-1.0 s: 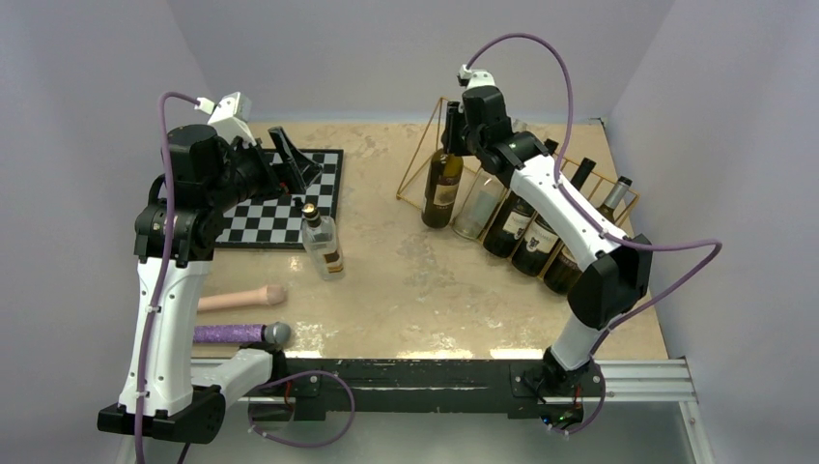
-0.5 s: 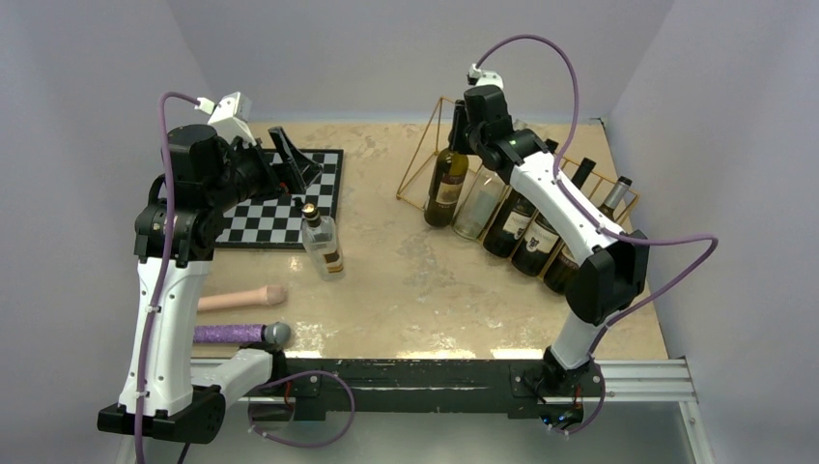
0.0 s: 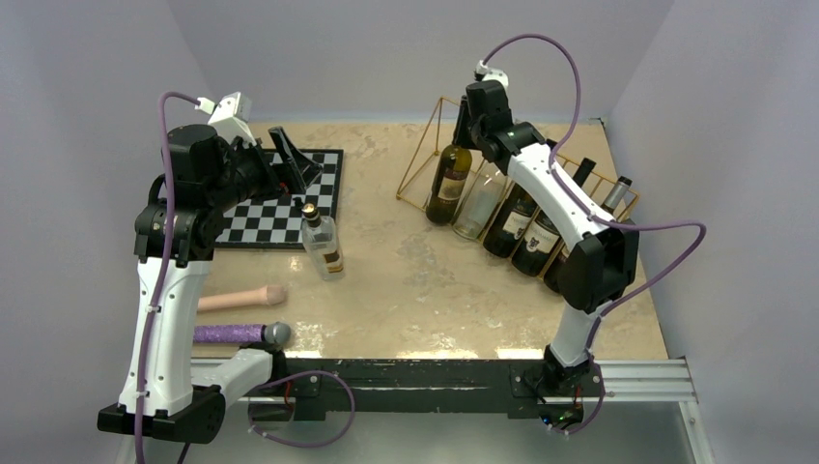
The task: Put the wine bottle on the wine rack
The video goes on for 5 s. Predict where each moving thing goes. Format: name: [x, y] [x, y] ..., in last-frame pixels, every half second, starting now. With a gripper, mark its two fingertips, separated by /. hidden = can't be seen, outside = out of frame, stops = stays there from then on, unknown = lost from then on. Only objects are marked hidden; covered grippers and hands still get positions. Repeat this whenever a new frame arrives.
clear bottle with black and gold label: [324, 244] [324, 244] [324, 244] [324, 244] [324, 244] [324, 244] [324, 244] [324, 244] [325, 244] [355, 229] [382, 197]
robot's left gripper: [285, 174]/[320, 167] [286, 175]/[321, 169] [286, 175]/[321, 169] [287, 175]/[322, 169] [287, 171]/[322, 167] [241, 168]/[283, 158] [248, 167]/[290, 157] [248, 175]/[288, 160] [252, 182]/[290, 166] [246, 180]/[285, 164] [277, 182]/[313, 171]
robot's right gripper: [458, 133]/[468, 135] [465, 132]/[475, 134] [469, 133]/[485, 139] [466, 127]/[494, 138] [420, 116]/[450, 107] [334, 215]/[353, 180] [313, 233]/[331, 197] [300, 228]/[319, 195] [302, 218]/[308, 208] [325, 210]/[332, 200] [381, 138]/[391, 131]

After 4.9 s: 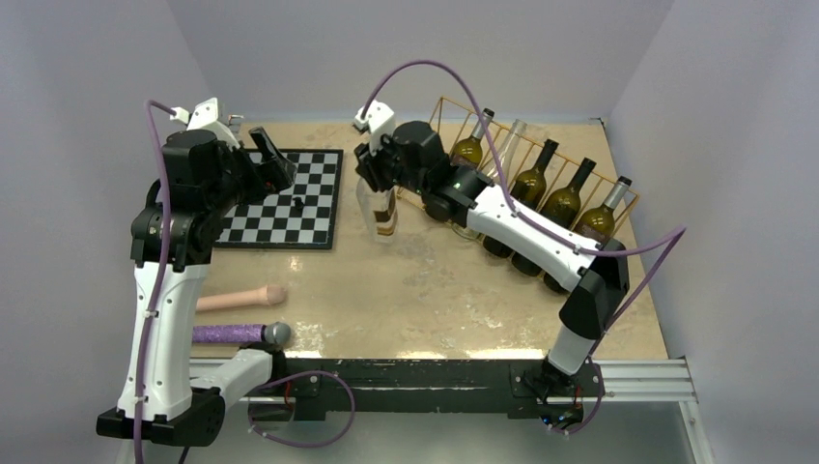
clear bottle with black and gold label: [377, 204] [394, 180] [406, 168] [413, 165] [417, 163] [420, 162] [424, 160] stops
robot's left gripper: [255, 180]/[294, 166] [289, 186]/[323, 176] [292, 187]/[326, 178] [292, 190]/[326, 180] [292, 190]/[326, 181] [290, 190]/[325, 182] [288, 190]/[323, 181] [287, 192]/[322, 183] [283, 191]/[319, 182] [283, 190]/[320, 181] [283, 178]/[321, 172]
robot's right gripper: [359, 167]/[368, 159] [388, 124]/[398, 119] [395, 125]/[406, 121] [409, 119]/[419, 116] [409, 122]/[419, 120] [419, 117]/[429, 117] [427, 121]/[440, 122] [423, 123]/[448, 127] [423, 119]/[454, 129] [434, 114]/[468, 125] [510, 126]/[555, 136]

